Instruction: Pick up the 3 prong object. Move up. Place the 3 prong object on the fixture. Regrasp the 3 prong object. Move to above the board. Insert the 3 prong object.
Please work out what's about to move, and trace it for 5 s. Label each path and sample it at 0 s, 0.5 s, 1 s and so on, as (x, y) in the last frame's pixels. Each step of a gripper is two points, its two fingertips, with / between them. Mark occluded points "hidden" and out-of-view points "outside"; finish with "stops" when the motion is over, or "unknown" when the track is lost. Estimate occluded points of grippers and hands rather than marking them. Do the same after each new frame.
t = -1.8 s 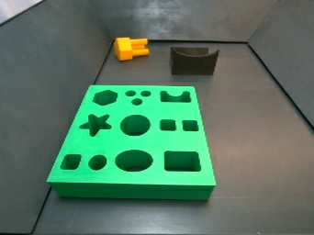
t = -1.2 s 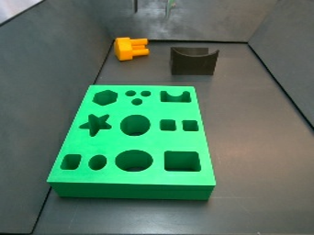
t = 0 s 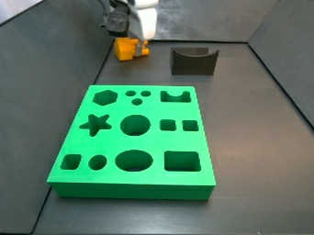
orange three-prong object: (130, 49) (130, 49) (130, 48) (129, 47) (129, 45) (129, 35) (128, 19) hidden hidden hidden hidden
gripper: (139, 55)/(126, 44) (129, 60)/(121, 48) (125, 57)/(122, 51) (126, 57)/(122, 52) (125, 57)/(121, 52) (124, 45)/(121, 40) (124, 32)/(120, 27) (122, 15)/(118, 11) outside outside outside

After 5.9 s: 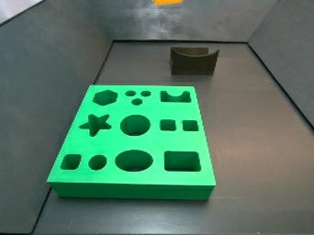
orange three-prong object: (168, 0) (178, 0) (188, 0) (193, 7) (195, 21) (195, 41) (195, 47) stops
gripper: outside/(163, 2) (188, 5)/(173, 7) (198, 5)/(183, 7) (208, 6)/(192, 7) (203, 31)/(189, 31) (202, 53)/(189, 52) (203, 54)/(190, 53) (214, 43)/(184, 42) (219, 18)/(186, 17) (226, 2)/outside (225, 3)/outside

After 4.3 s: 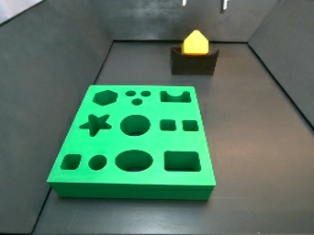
orange three-prong object: (195, 48) (195, 48) (195, 48) (195, 48) (195, 48) (195, 48) (195, 48) (195, 48) (195, 48) (195, 48) (196, 38)
gripper: (223, 11)/(188, 8) (226, 2)/outside (224, 3)/outside (223, 2)/outside outside outside outside (212, 18)/(180, 17) (208, 39)/(179, 39) (207, 53)/(179, 53) (202, 43)/(189, 43)

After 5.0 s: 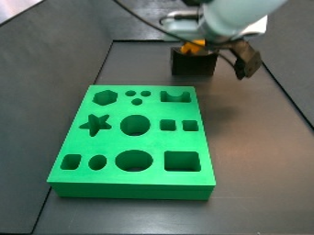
orange three-prong object: (196, 38) (199, 14) (201, 0) hidden hidden hidden hidden hidden (152, 9) (147, 36) (140, 59)
gripper: (202, 43)/(189, 43) (206, 20)/(192, 21) outside outside outside outside outside outside outside (158, 39)/(141, 31) (143, 68)/(132, 59)

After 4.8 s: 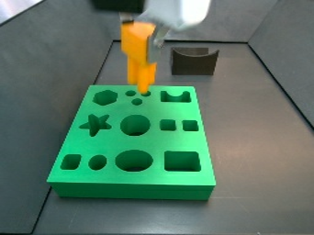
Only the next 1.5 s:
orange three-prong object: (140, 54) (138, 65) (138, 69) (138, 73)
gripper: (148, 59)/(135, 50) (141, 68)/(132, 59) (138, 73)/(129, 64) (142, 77)/(133, 68)

